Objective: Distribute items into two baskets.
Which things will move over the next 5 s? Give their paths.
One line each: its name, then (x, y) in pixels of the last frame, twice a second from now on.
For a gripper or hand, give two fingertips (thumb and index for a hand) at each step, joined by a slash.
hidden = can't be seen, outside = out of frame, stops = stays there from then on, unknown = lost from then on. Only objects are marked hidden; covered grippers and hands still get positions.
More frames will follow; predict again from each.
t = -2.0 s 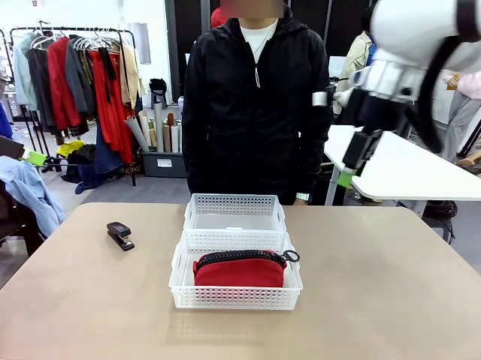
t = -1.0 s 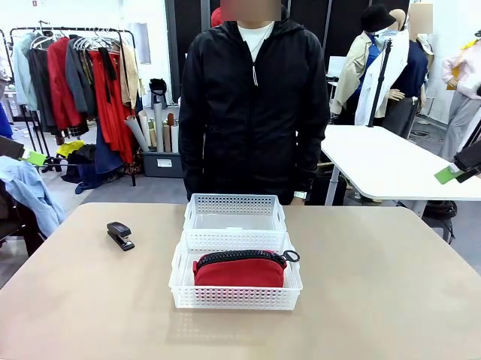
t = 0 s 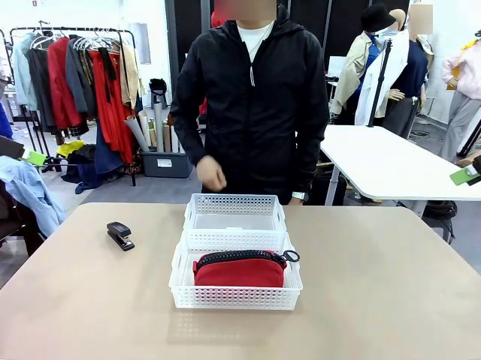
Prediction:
hand on the left: (225, 185)/(219, 189) (163, 161)/(132, 164) (162, 184)/(133, 197) (162, 188)/(132, 203) (162, 188)/(133, 204) (166, 187)/(135, 202) (170, 186)/(138, 200) stops
hand on the right: (286, 220)/(290, 230) (284, 219)/(289, 229) (280, 215)/(284, 226) (278, 214)/(282, 224) (279, 214)/(283, 225) (283, 216)/(287, 227) (288, 218)/(292, 229) stops
robot's left gripper: (41, 162)/(23, 156) (41, 161)/(23, 156) (41, 162)/(23, 156) (41, 162)/(23, 156) (48, 160)/(29, 158) (77, 157)/(50, 161) (99, 160)/(68, 169) (117, 162)/(86, 174) (120, 176)/(87, 186) (122, 188)/(90, 198) (127, 197)/(96, 206)

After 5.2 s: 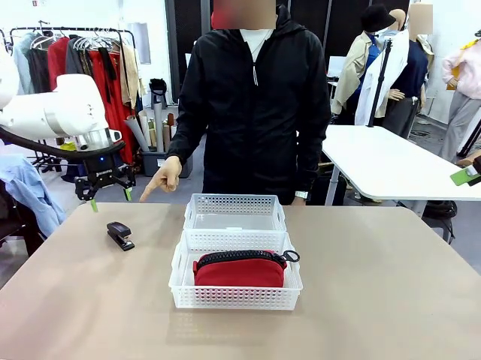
black stapler: (120, 236) (120, 236) (120, 236) (120, 236) (120, 236) (119, 236) (118, 237) (117, 234) (116, 232) (100, 205) (64, 192)
hand on the left: (171, 189)/(141, 202) (172, 190)/(142, 203) (172, 189)/(143, 203) (174, 187)/(152, 199) (186, 184)/(184, 190) outside outside outside outside outside outside
robot's left gripper: (128, 202)/(97, 211) (129, 211)/(98, 221) (130, 220)/(99, 230) (131, 227)/(101, 237) (131, 233)/(103, 242) (127, 237)/(108, 243) (127, 239)/(109, 245) (127, 239)/(109, 245) (127, 238)/(109, 244) (110, 208)/(89, 211) (72, 199)/(52, 197)

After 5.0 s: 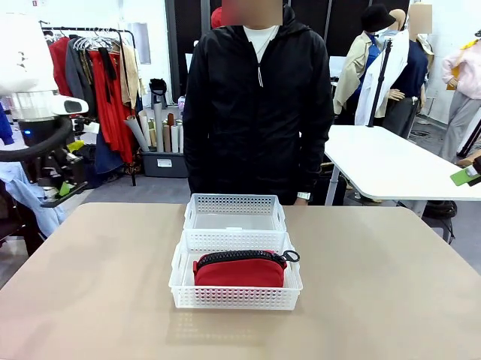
black stapler: (64, 192) (64, 192) (65, 193) (66, 193) (66, 193) (66, 193) (66, 193) (66, 193) (84, 189) (115, 180) (142, 178)
hand on the left: outside outside outside (256, 132)/(251, 137) (245, 165)/(232, 187) (239, 164)/(228, 187) (238, 162)/(227, 185) (239, 163)/(229, 186) (243, 165)/(232, 188) (247, 167)/(235, 190) (249, 167)/(237, 190)
hand on the right: (291, 220)/(295, 230) (291, 220)/(295, 230) (290, 219)/(294, 229) (289, 218)/(293, 228) (285, 216)/(289, 227) (280, 213)/(283, 223) (278, 212)/(282, 223) (279, 213)/(283, 224) (283, 215)/(287, 226) (287, 217)/(292, 228) (290, 218)/(294, 229)
robot's left gripper: (72, 199)/(52, 197) (63, 203)/(53, 201) (65, 205)/(56, 202) (64, 205)/(55, 202) (64, 205)/(55, 202) (64, 205)/(55, 202) (64, 205)/(55, 202) (64, 205)/(55, 202) (80, 203)/(72, 200) (117, 193)/(110, 188) (145, 184)/(140, 178)

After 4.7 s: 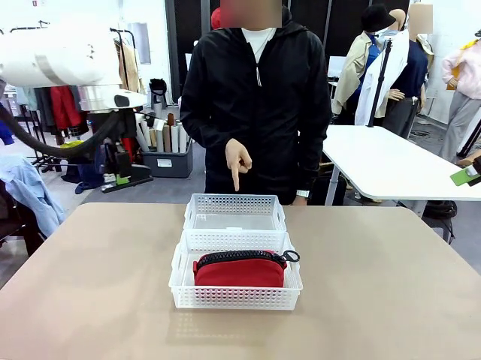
black stapler: (127, 177) (153, 178) (178, 180) (199, 183) (210, 187) (217, 190) (221, 200) (223, 207) (224, 214) (224, 221) (224, 223)
hand on the left: (249, 167)/(237, 191) (250, 167)/(238, 190) (251, 166)/(239, 189) (252, 166)/(240, 188) (252, 166)/(240, 188) (234, 174)/(230, 185) outside outside outside outside outside
robot's left gripper: (127, 189)/(121, 184) (157, 184)/(153, 178) (183, 190)/(180, 184) (199, 198)/(196, 191) (207, 200)/(205, 193) (214, 202)/(212, 196) (219, 212)/(217, 206) (221, 218)/(221, 211) (221, 227)/(221, 219) (220, 234)/(220, 226) (219, 236)/(220, 228)

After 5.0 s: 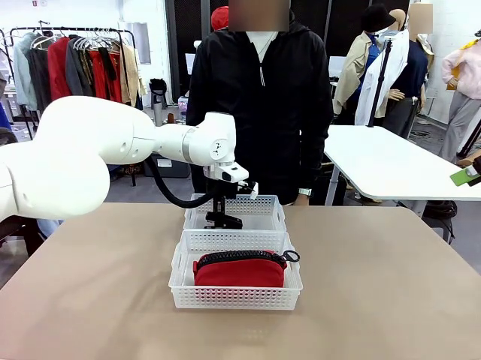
robot's left gripper: (219, 236)/(220, 228) (219, 235)/(220, 225) (219, 234)/(220, 221) (219, 223)/(220, 210) (218, 218)/(219, 206) (218, 219)/(219, 207) (218, 219)/(219, 207) (214, 203)/(211, 191) (174, 180)/(164, 167) (116, 172)/(106, 161) (89, 173)/(87, 165)

